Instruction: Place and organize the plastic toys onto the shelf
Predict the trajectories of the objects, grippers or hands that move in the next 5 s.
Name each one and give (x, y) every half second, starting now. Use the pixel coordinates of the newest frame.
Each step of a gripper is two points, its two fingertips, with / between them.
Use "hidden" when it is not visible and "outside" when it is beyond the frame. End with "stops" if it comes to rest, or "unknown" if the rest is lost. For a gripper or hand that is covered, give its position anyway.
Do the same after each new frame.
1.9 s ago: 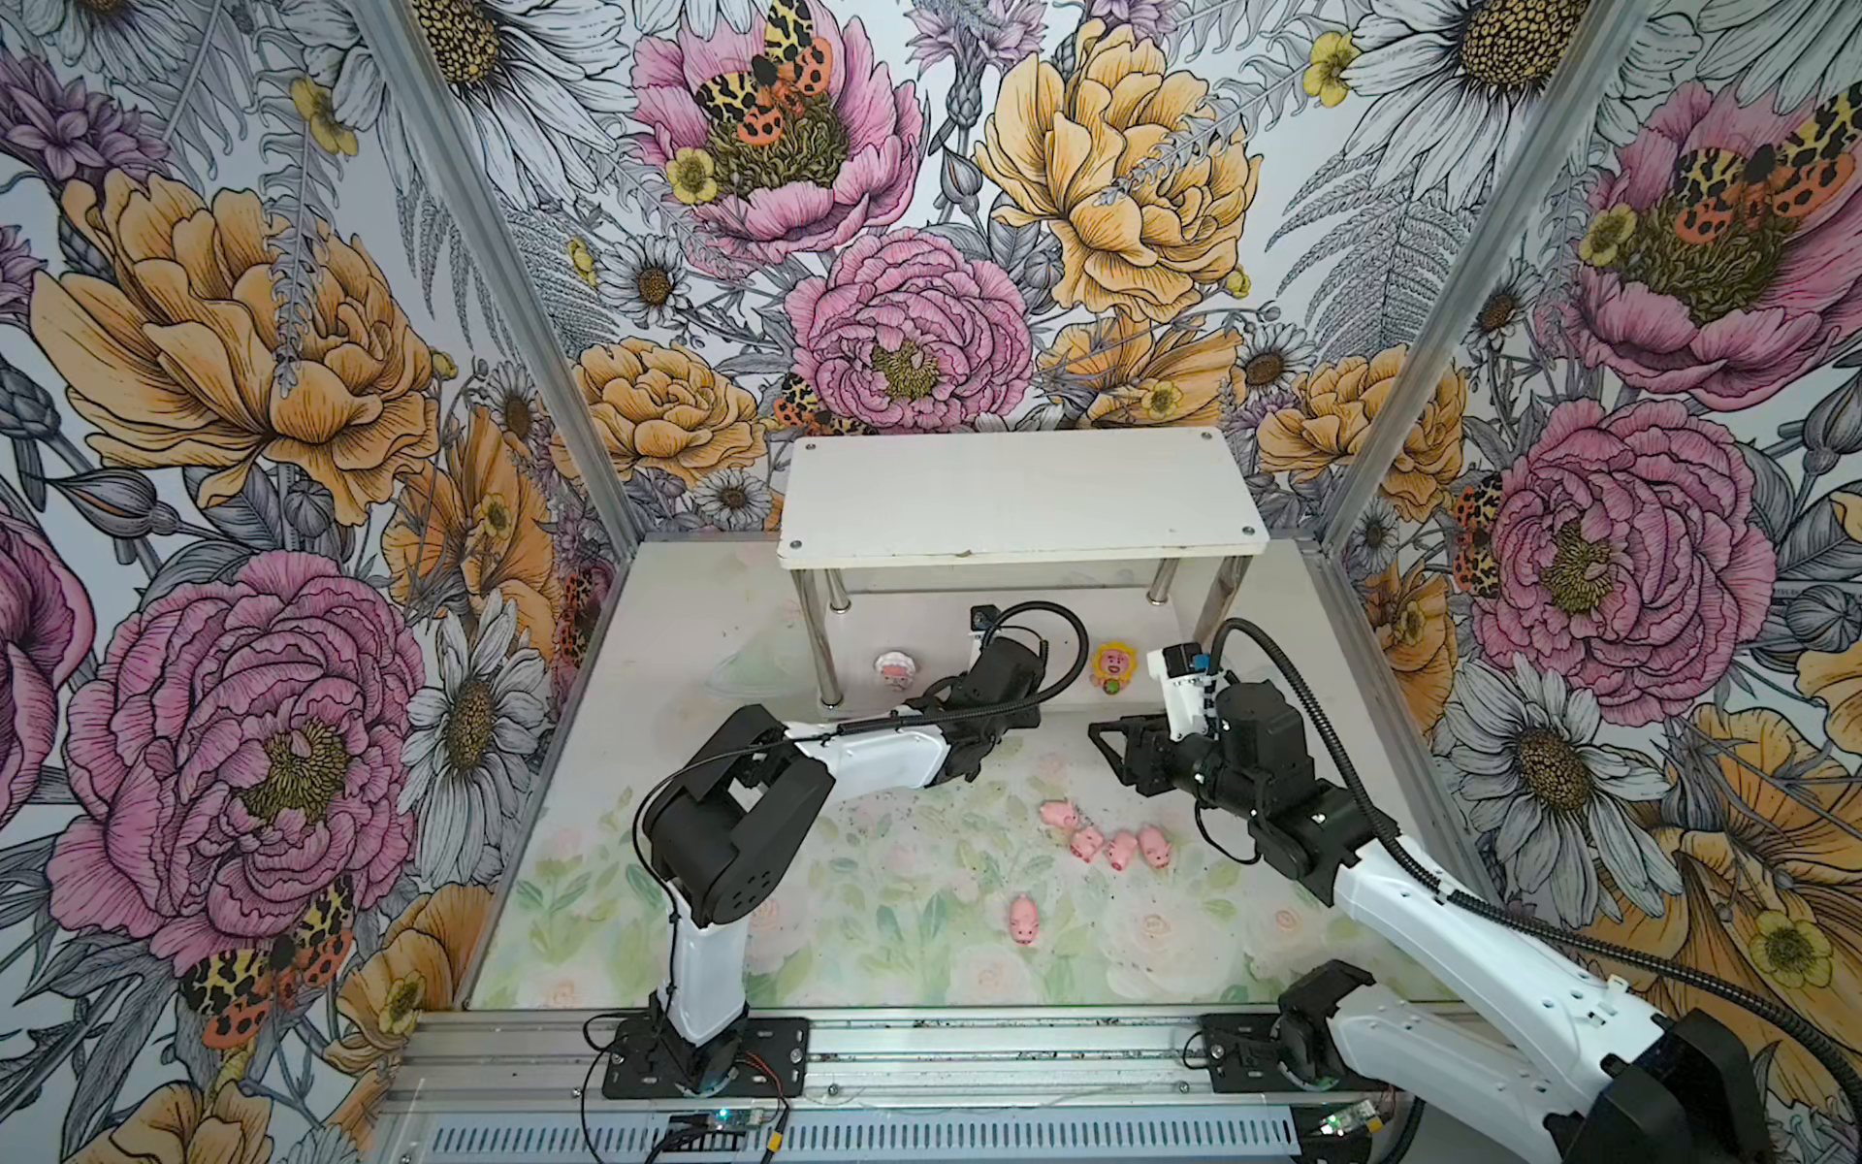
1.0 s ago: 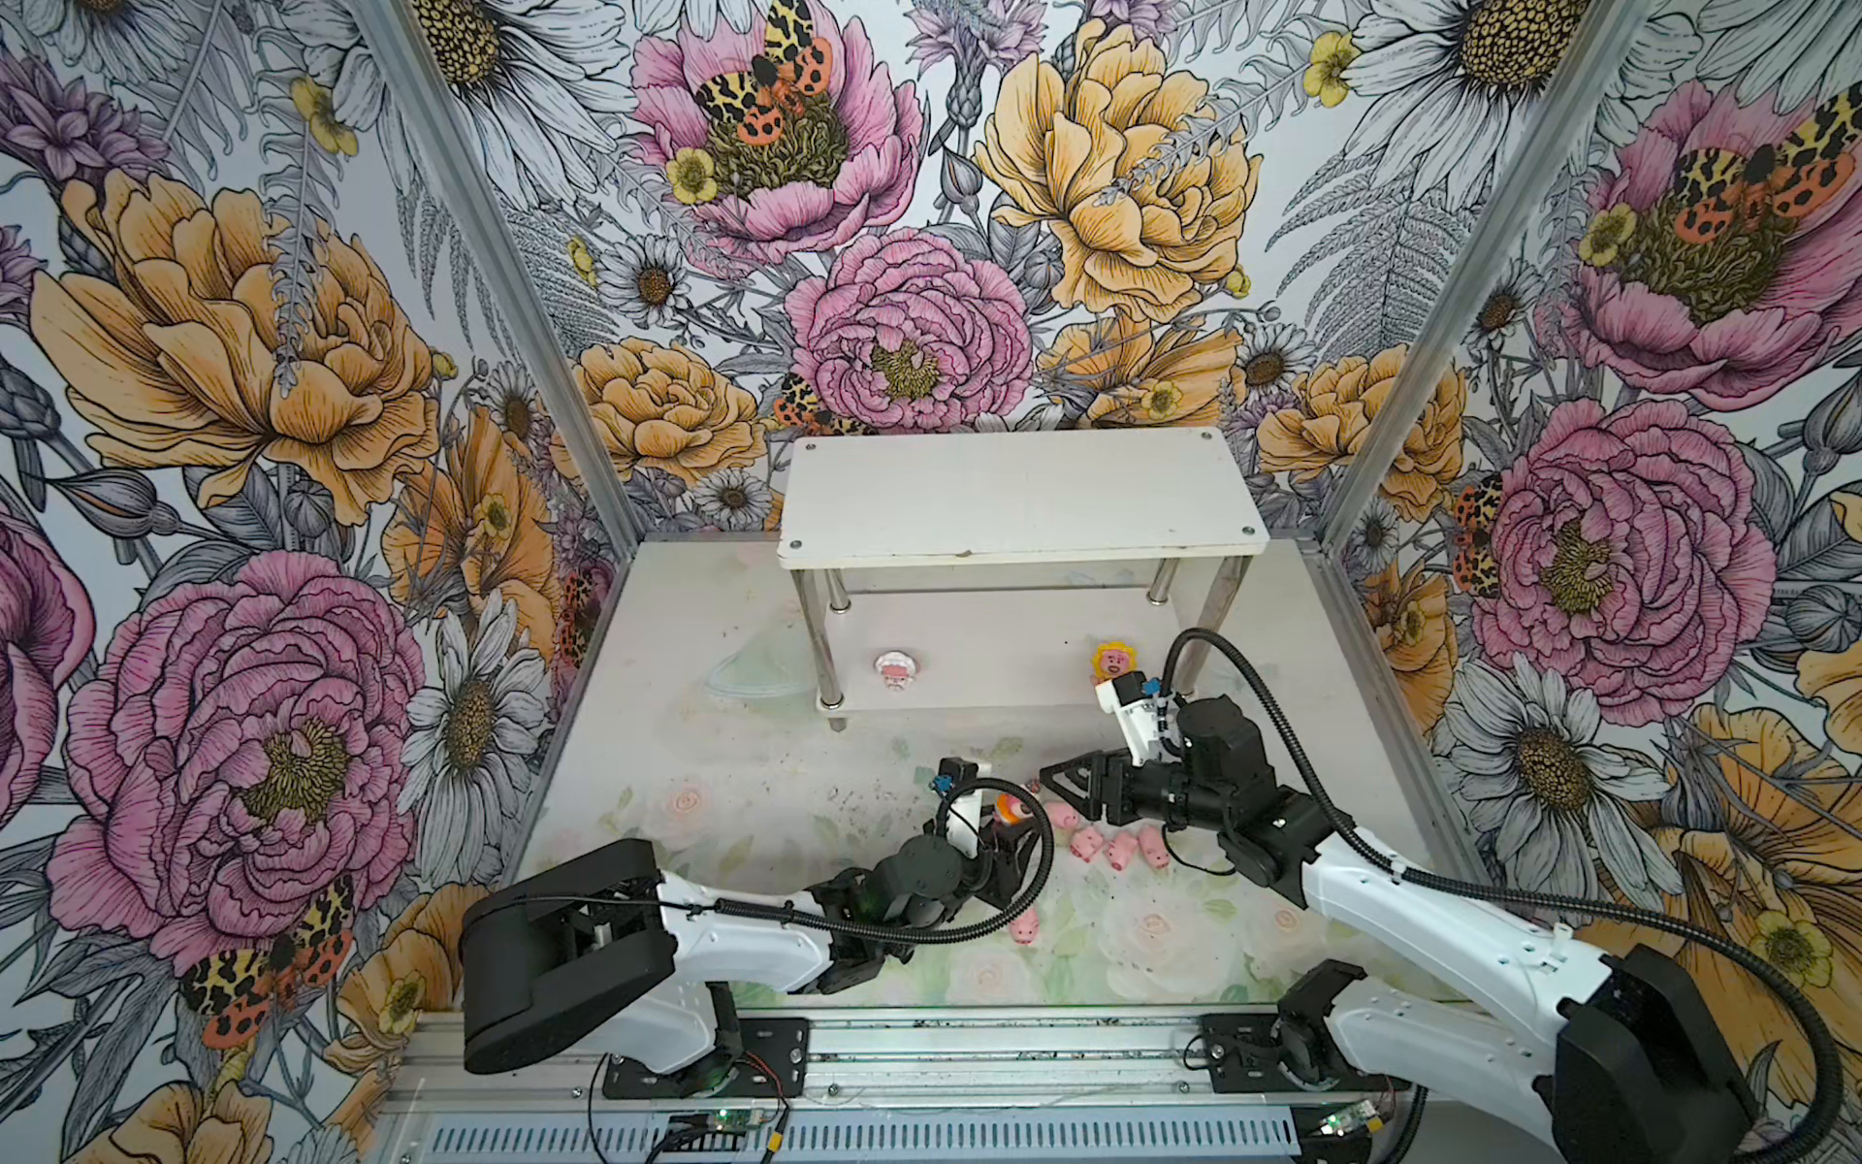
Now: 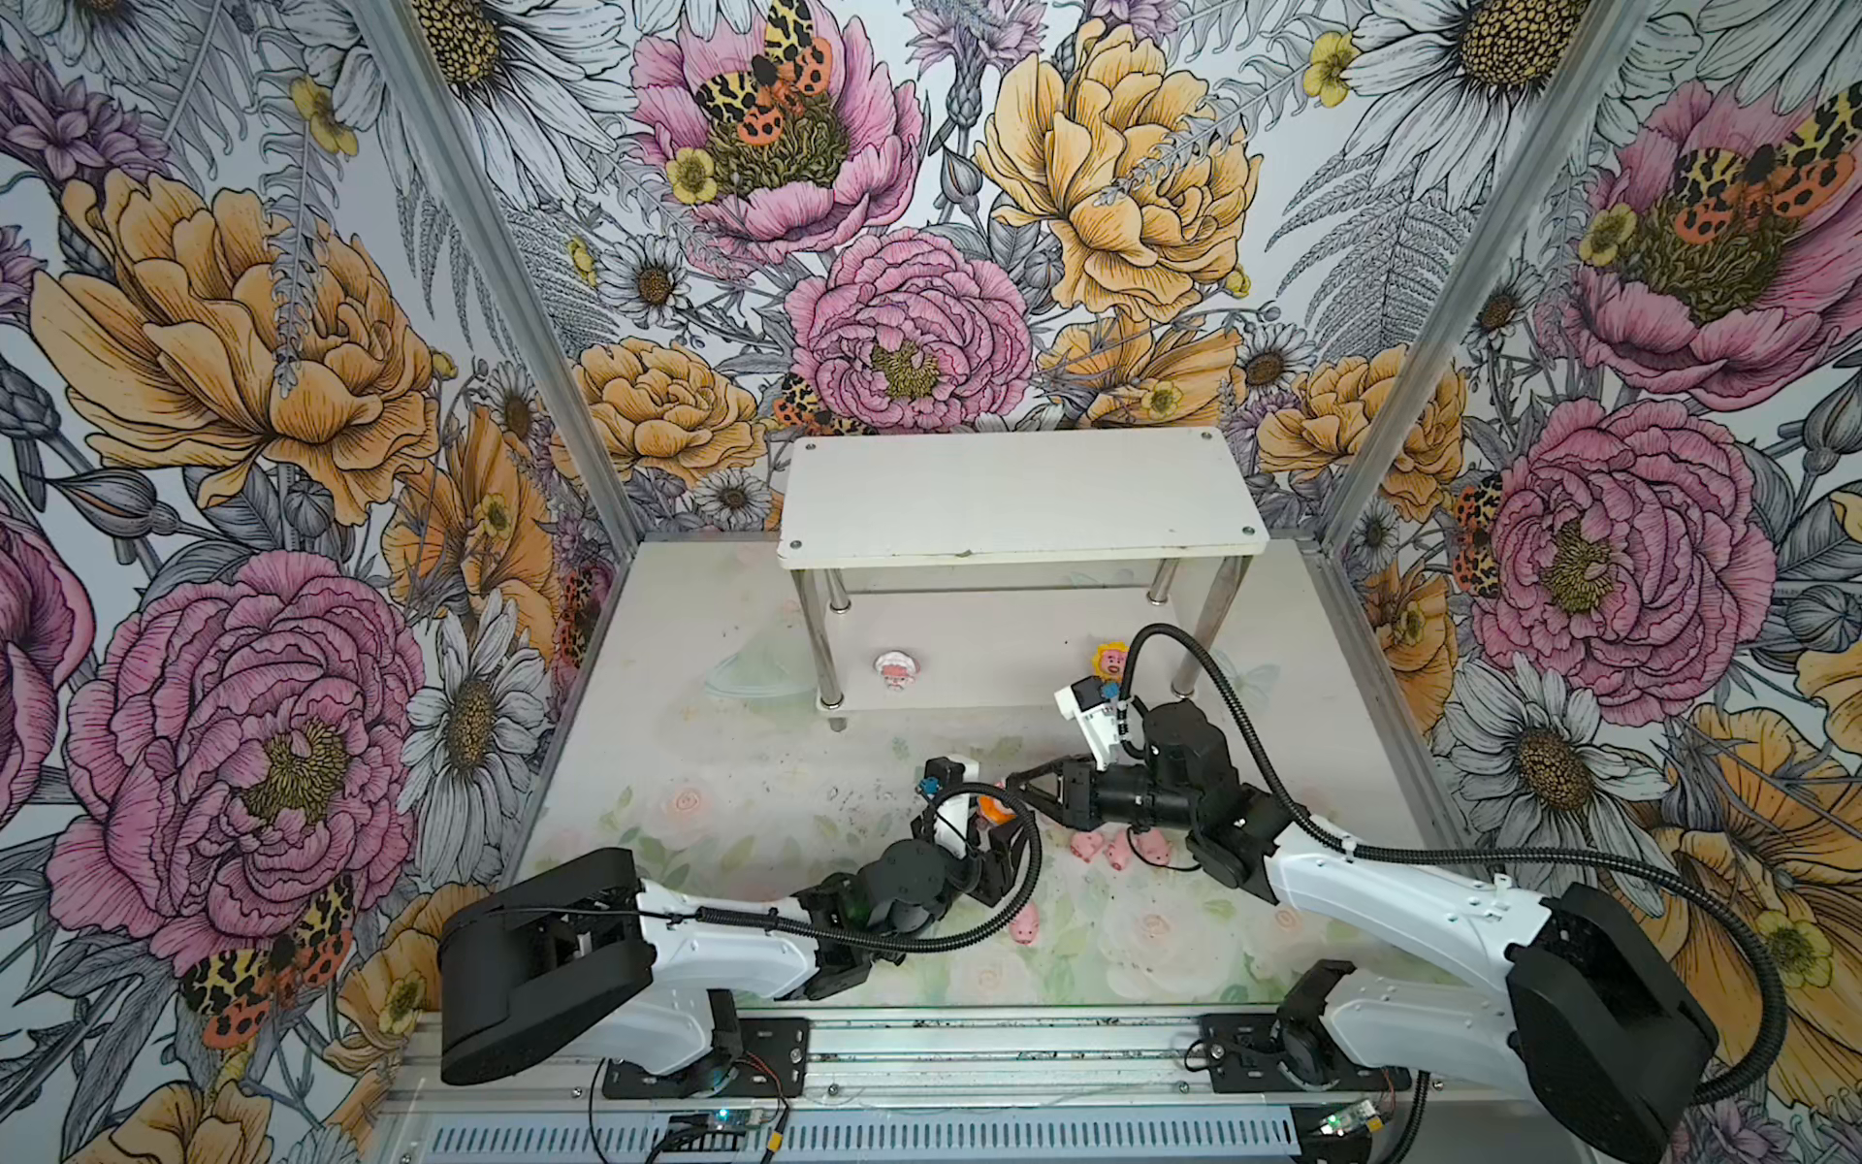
orange round toy figure: (998, 809) (994, 778) (982, 729) (1000, 700) (995, 694) (997, 689) (998, 681) (998, 673) (1000, 661) (1005, 652) hidden
robot's left gripper: (995, 800)/(1035, 818) (958, 783)/(1022, 809) (857, 785)/(916, 799) (837, 805)/(901, 816) (833, 803)/(897, 810) (830, 802)/(893, 808) (829, 803)/(892, 808) (829, 804)/(892, 807) (830, 805)/(893, 809) (839, 808)/(907, 813) (954, 716)/(1028, 726)
robot's right gripper: (1007, 785)/(1015, 783) (1005, 771)/(1013, 765) (990, 716)/(997, 707) (1009, 688)/(1014, 679) (1003, 682)/(1007, 673) (1008, 674)/(1012, 665) (1006, 670)/(1011, 661) (1005, 665)/(1010, 655) (1014, 677)/(1025, 658) (1007, 688)/(1024, 665) (1080, 688)/(1113, 669)

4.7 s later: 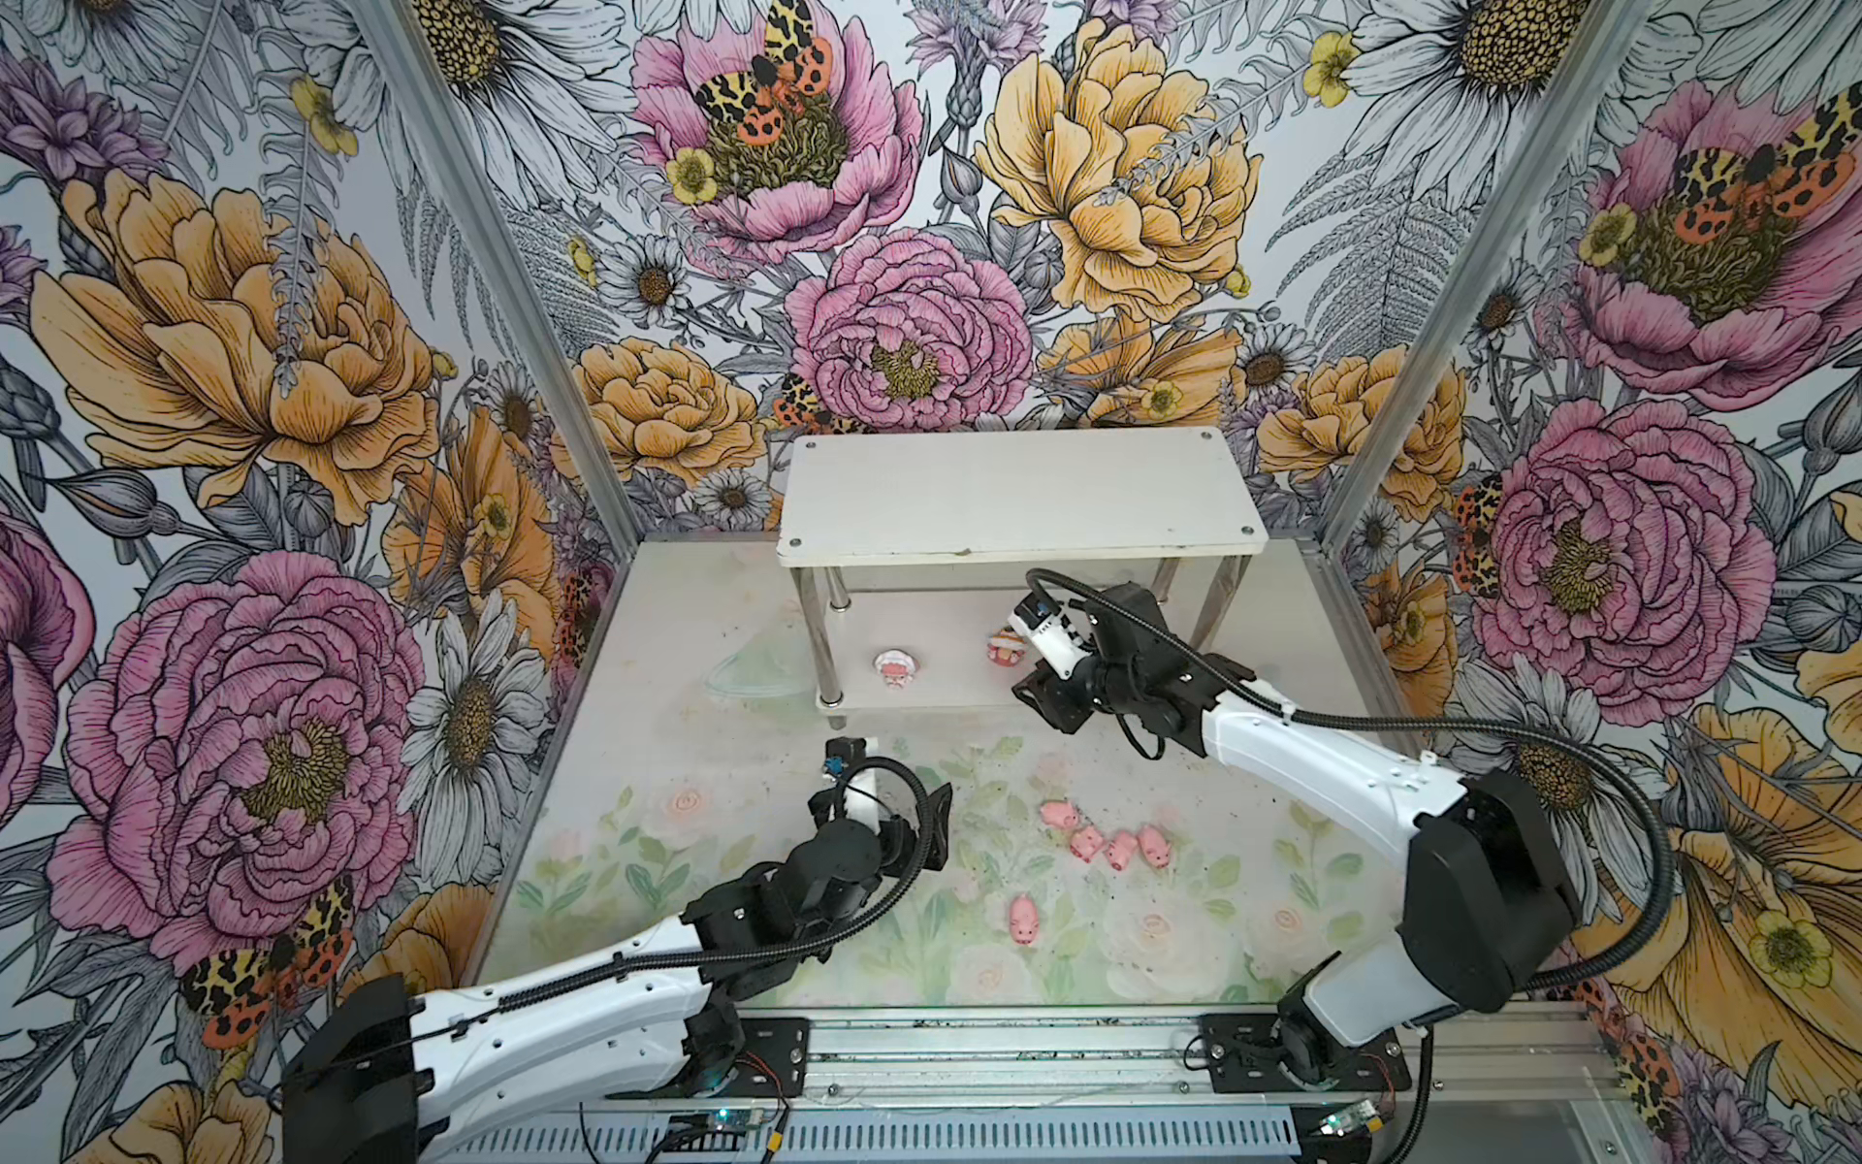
orange round toy figure: (1007, 649) hidden hidden hidden hidden hidden hidden (1018, 760) (1018, 760) (1007, 755) (998, 748)
robot's left gripper: (873, 781)/(948, 790) (983, 679)/(1058, 686) (980, 636)/(1047, 635) (993, 639)/(1030, 637) (999, 665)/(1036, 666) (1003, 726)/(1043, 739) (1003, 733)/(1044, 751) (1007, 731)/(1047, 750) (1006, 732)/(1047, 751) (984, 721)/(1061, 758) (869, 739)/(946, 752)
robot's right gripper: (1014, 691)/(1037, 669) (1115, 681)/(1153, 663) (1107, 689)/(1143, 673) (1104, 692)/(1140, 676) (1098, 697)/(1132, 681) (1074, 697)/(1103, 688) (1027, 731)/(1051, 725) (1032, 718)/(1046, 713) (1006, 735)/(1020, 730) (1004, 732)/(1010, 729) (997, 725)/(1003, 718)

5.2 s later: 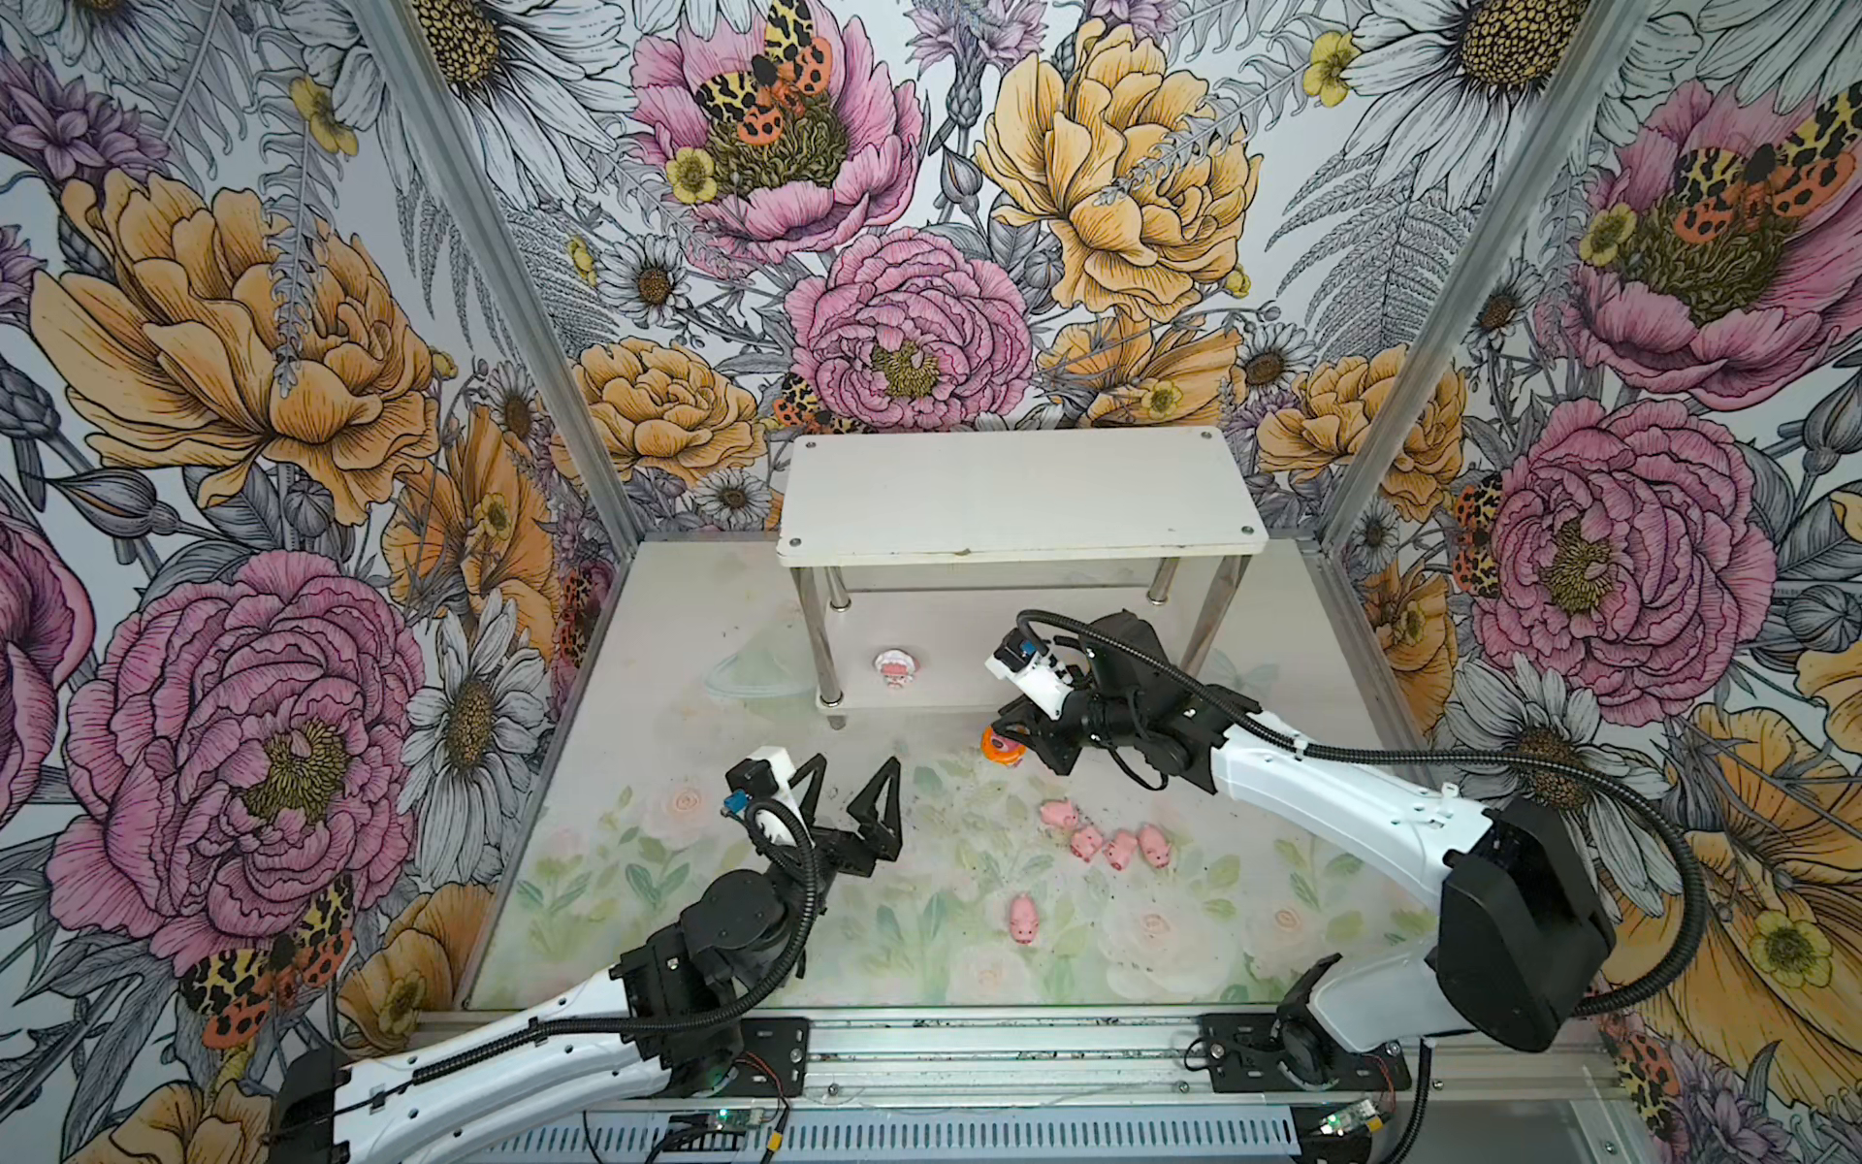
orange round toy figure: (1001, 745) (993, 696) (995, 684) stops
robot's right gripper: (995, 726)/(1000, 718) (985, 685)/(989, 676) (988, 672)/(990, 663) (990, 662)/(992, 654) (990, 668)/(995, 648) (989, 668)/(998, 639) (988, 664)/(998, 635) (1004, 665)/(1024, 640) (984, 677)/(1025, 645) (984, 655)/(1008, 638) (990, 655)/(1003, 645)

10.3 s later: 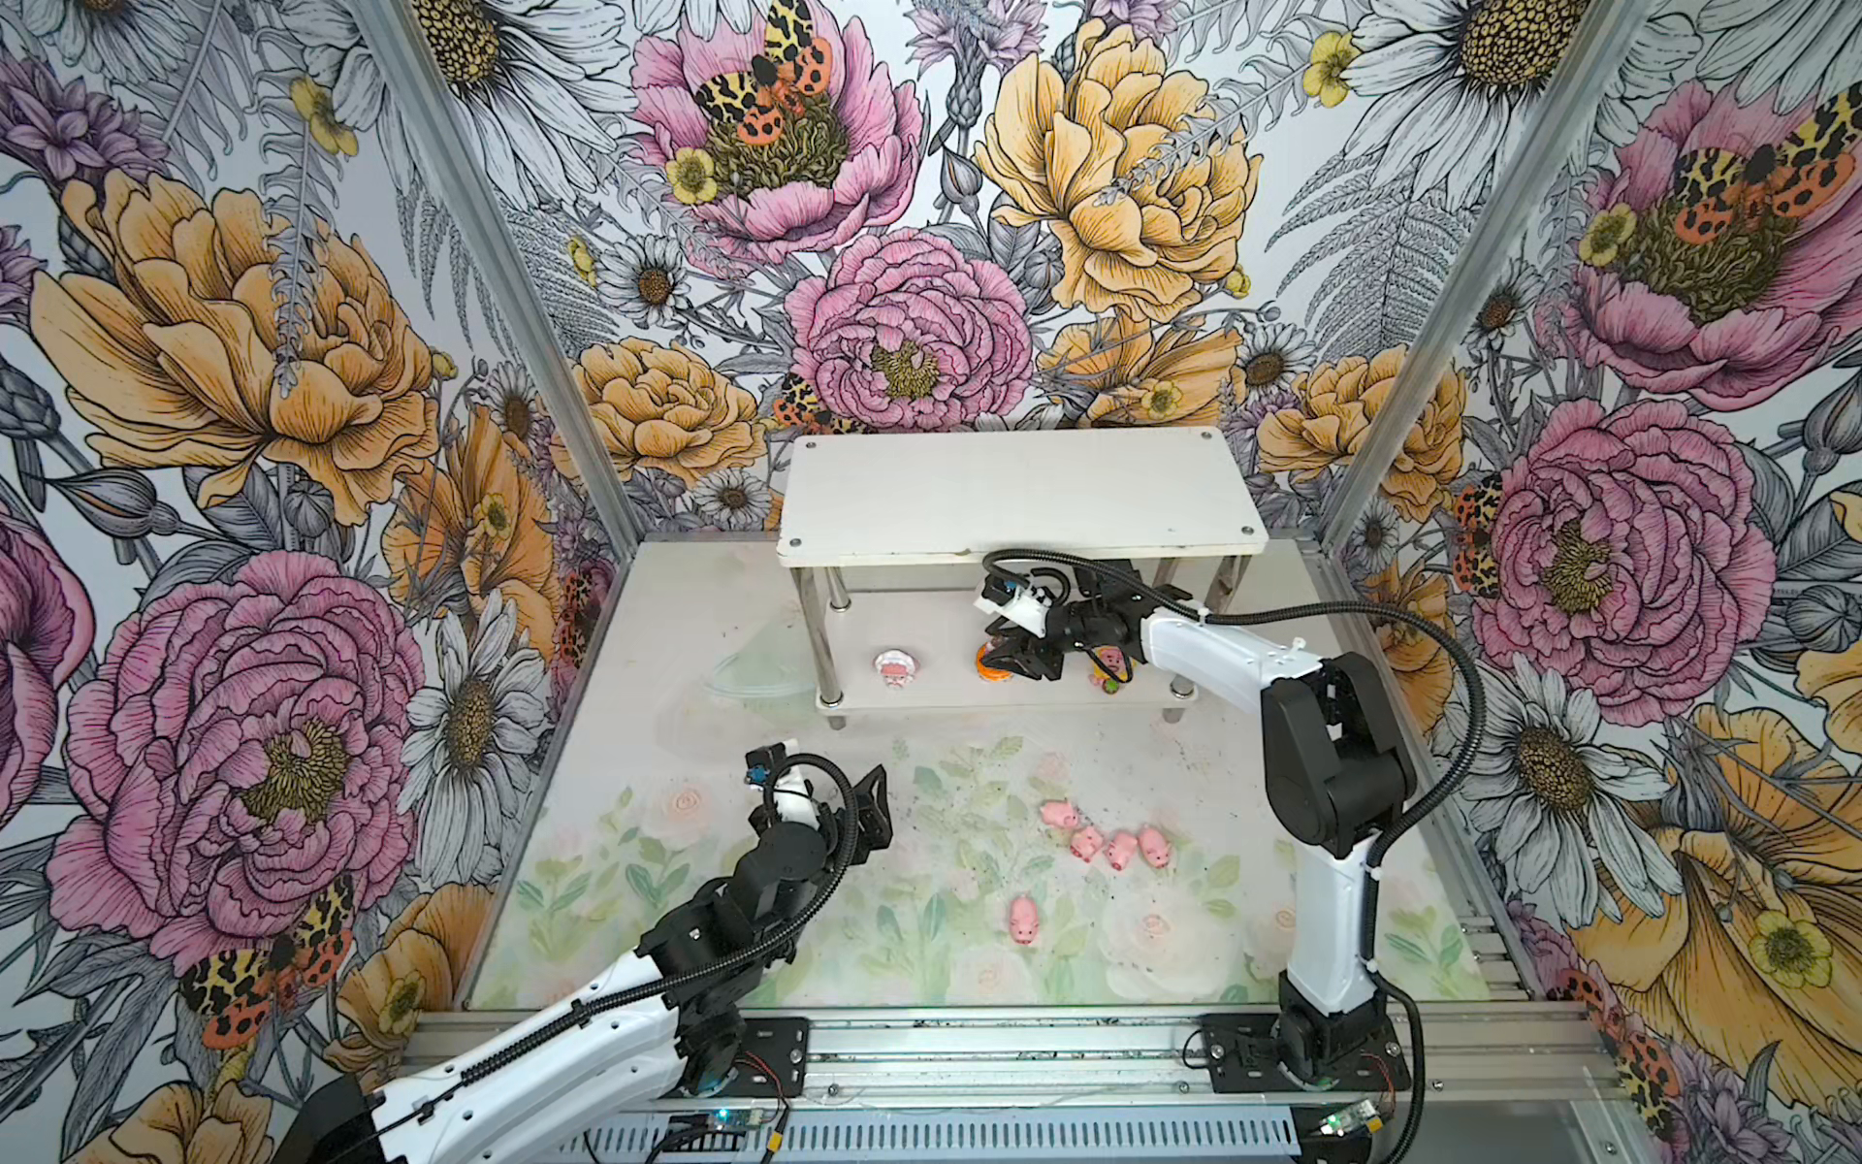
robot's left gripper: (812, 783)/(882, 771) (812, 782)/(882, 771) (813, 783)/(883, 771) (814, 783)/(884, 772) (816, 786)/(886, 775) (811, 785)/(881, 774) (799, 783)/(868, 771) (845, 798)/(897, 798) (888, 842)/(940, 853) (867, 829)/(921, 833) (861, 828)/(916, 829)
robot's right gripper: (981, 661)/(987, 633) (979, 661)/(985, 633) (980, 668)/(986, 642) (983, 667)/(990, 640) (983, 657)/(991, 627) (995, 671)/(1006, 640) (1030, 734)/(1064, 673) (1049, 848)/(1105, 809) (1005, 919)/(1063, 892) (1008, 916)/(1056, 904) (1019, 911)/(1030, 909)

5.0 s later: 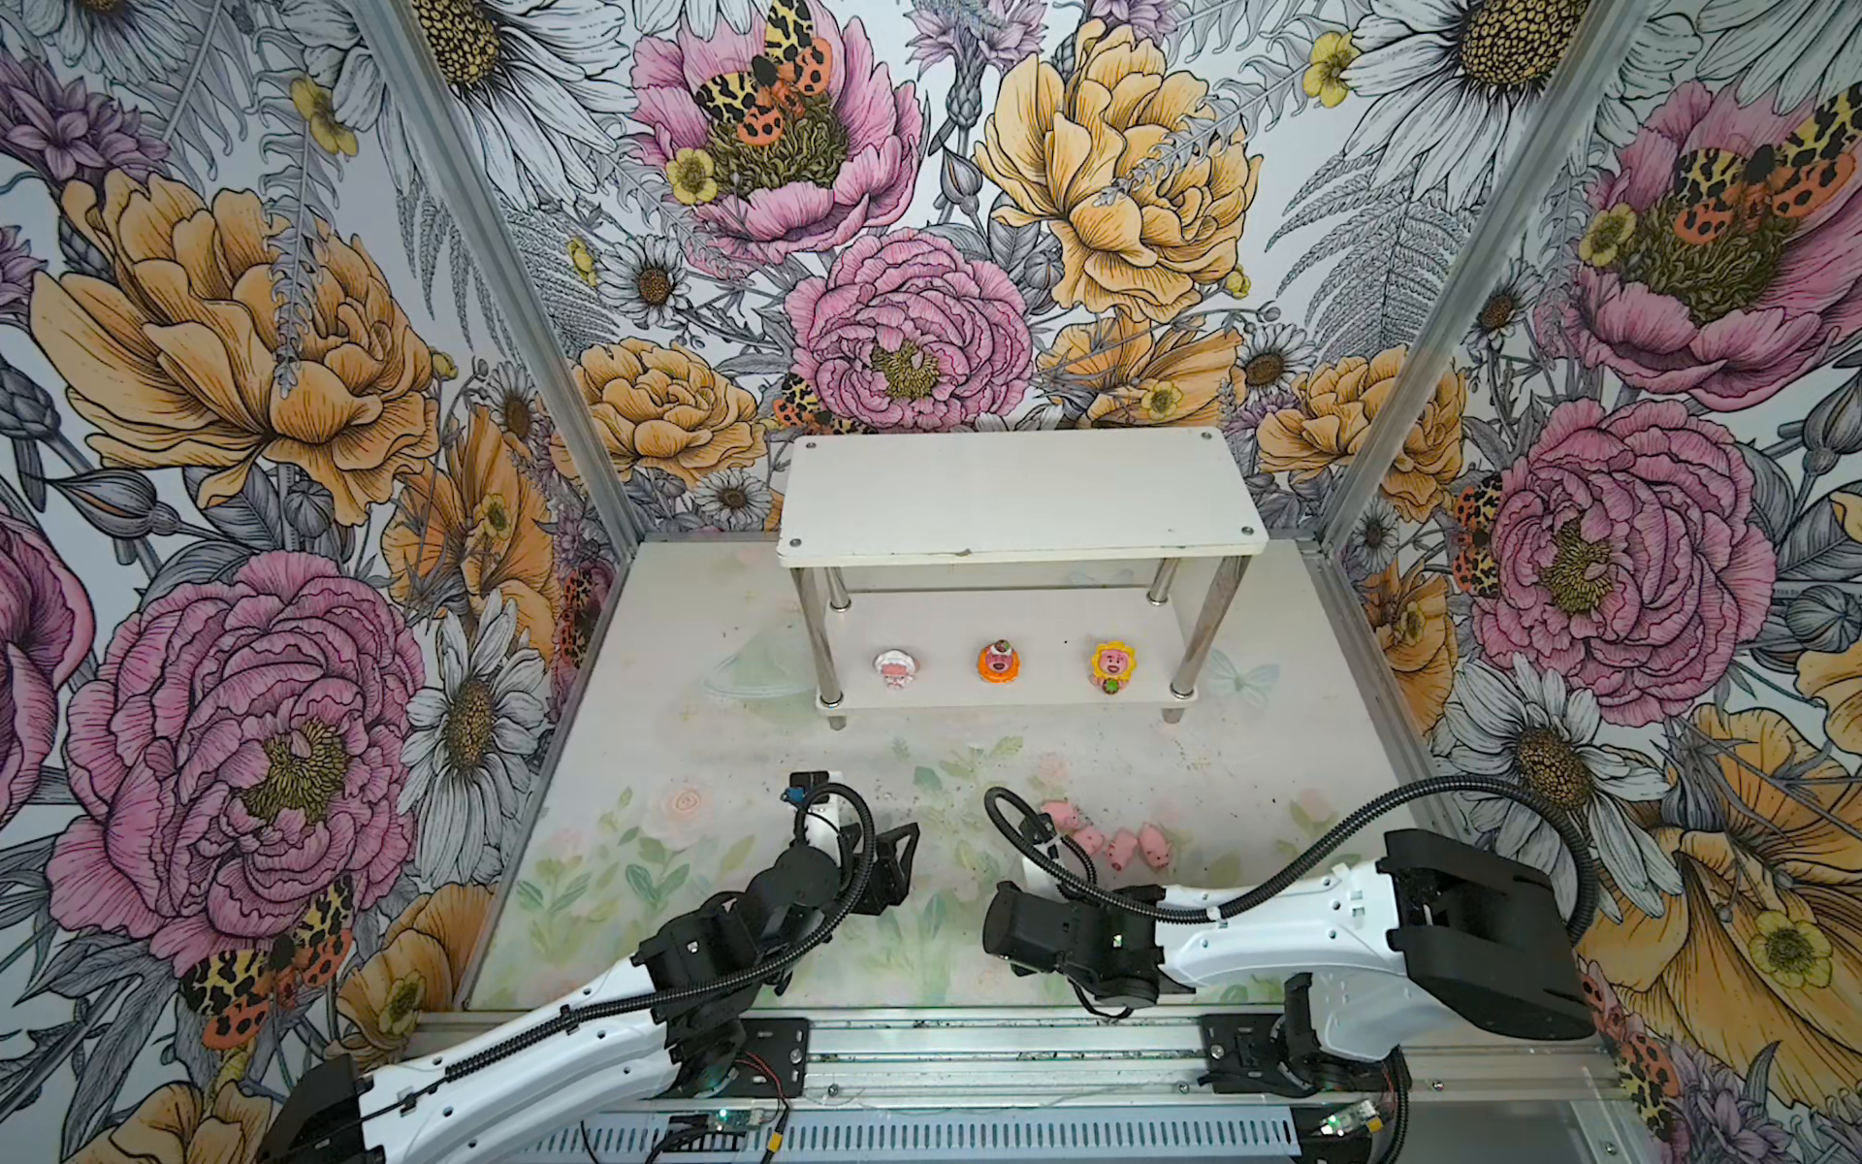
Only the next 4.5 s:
robot's right gripper: (1019, 911)/(1030, 909) (1123, 768)/(1130, 768) (1248, 558)/(1255, 558) (1216, 496)/(1223, 496) (1195, 508)/(1227, 505) (1191, 502)/(1249, 499) (1166, 702)/(1224, 679) (1062, 818)/(1083, 808) (1041, 821)/(1082, 802) (1038, 819)/(1069, 805)

